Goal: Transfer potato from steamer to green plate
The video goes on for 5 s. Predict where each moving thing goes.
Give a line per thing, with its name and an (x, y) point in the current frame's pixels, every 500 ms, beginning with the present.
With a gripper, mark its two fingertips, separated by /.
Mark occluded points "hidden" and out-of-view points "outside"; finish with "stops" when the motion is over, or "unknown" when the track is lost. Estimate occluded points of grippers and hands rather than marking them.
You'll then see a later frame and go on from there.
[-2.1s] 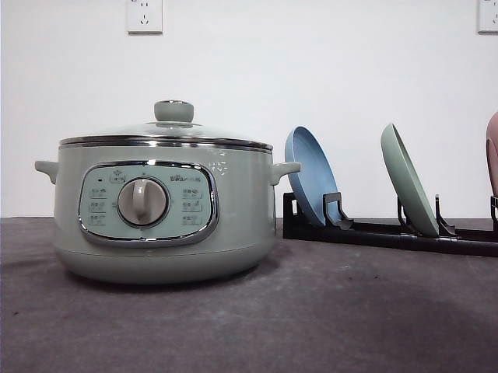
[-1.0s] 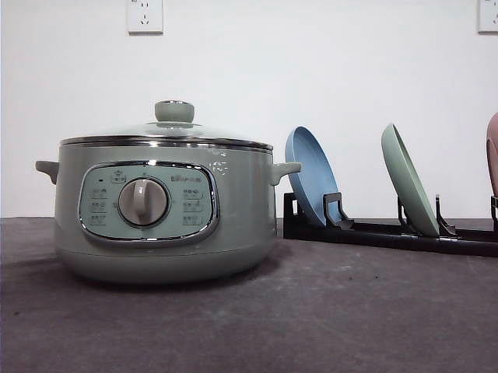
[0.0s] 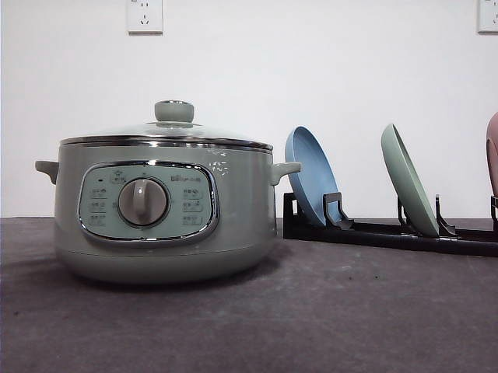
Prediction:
green plate: (410, 180) (410, 180) (410, 180) (410, 180) (410, 180) (409, 172) (404, 114) (416, 35) (459, 11) (438, 136) (434, 289)
right gripper: outside outside (387, 3)/(450, 52) (373, 70)/(425, 102) (369, 119)/(406, 134) (377, 124)/(397, 125) (382, 113)/(397, 108) outside outside (449, 103)/(458, 98) (453, 320)/(463, 305)

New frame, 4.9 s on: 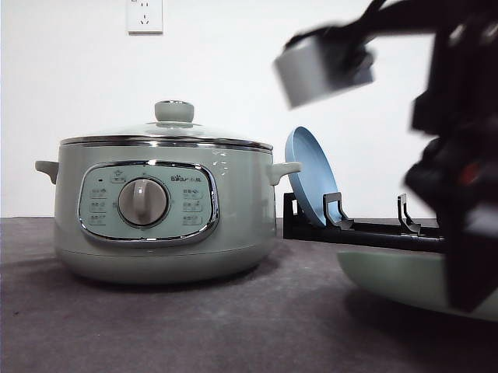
green plate: (436, 284) (428, 309) stops
glass lid with green knob: (167, 131) (167, 131) (167, 131) (167, 131) (167, 131) (167, 131) (167, 131) (167, 131) (167, 131) (165, 126) (156, 99)
left gripper: outside outside outside outside outside (100, 39)/(164, 5) (146, 98)/(202, 81) (151, 119)/(204, 108) (154, 119)/(199, 111) (156, 107)/(192, 104) (146, 74)/(183, 72)
right gripper: (462, 310)/(471, 297) (414, 360)/(430, 340) (302, 130)/(352, 151) (331, 24)/(385, 60) outside outside outside outside outside outside outside

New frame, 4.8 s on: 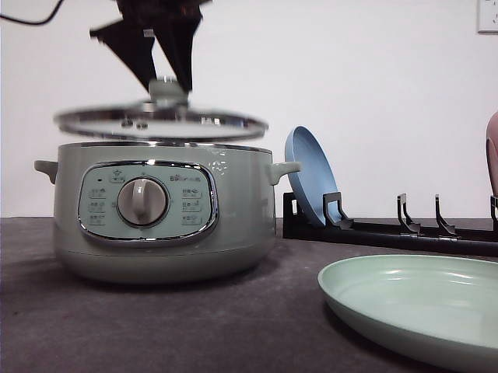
glass lid with green knob: (162, 117) (147, 72) (78, 37) (35, 44) (26, 45) stops
left gripper: (153, 94)/(188, 91) (136, 45)/(175, 43) (66, 9)/(102, 7) (6, 16)/(45, 16) (0, 17)/(33, 16) stops
right gripper: outside outside outside outside (296, 0)/(334, 5) (204, 80)/(248, 83) (137, 143)/(185, 146) (140, 168)/(186, 171) (142, 192)/(187, 197) (153, 190)/(188, 192) (188, 119)/(220, 115)

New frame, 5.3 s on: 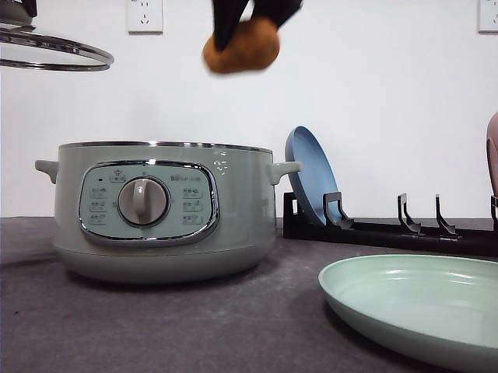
glass lid with green knob: (26, 45) (26, 45) (26, 45) (26, 45) (26, 45) (26, 45) (29, 44) (42, 43) (91, 55) (158, 64) (162, 86)
brown potato: (241, 47) hidden (486, 24) (485, 172) (462, 245) (458, 284) stops
left gripper: (0, 17)/(33, 16) (0, 17)/(33, 16) (0, 17)/(33, 16) (0, 17)/(33, 16) (0, 17)/(33, 16) (0, 17)/(33, 16) (1, 16)/(37, 15) (10, 14)/(55, 14) (73, 23)/(116, 26) (142, 29)/(185, 29) (148, 58)/(189, 57)
right gripper: (219, 51)/(254, 44) outside outside (482, 173)/(495, 172) (436, 247)/(483, 242) (426, 279)/(482, 272) (413, 271)/(489, 263) outside outside outside outside

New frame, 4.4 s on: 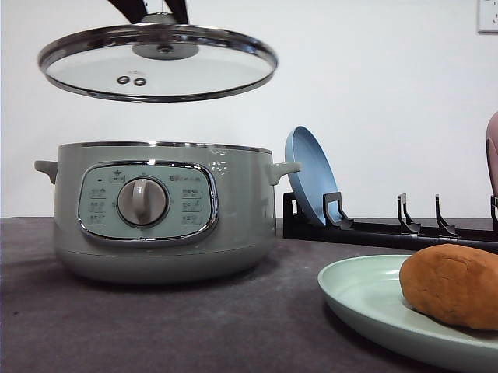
glass lid with green knob: (158, 61) (162, 83) (166, 105) (169, 123) (168, 126) (168, 129) stops
left gripper: (141, 26)/(184, 26) (148, 54)/(188, 54) (154, 83)/(192, 82) (159, 106)/(195, 105) (159, 109)/(195, 108) (158, 112)/(194, 111) (158, 113)/(194, 112) (157, 121)/(217, 112) (133, 42)/(195, 16) outside outside

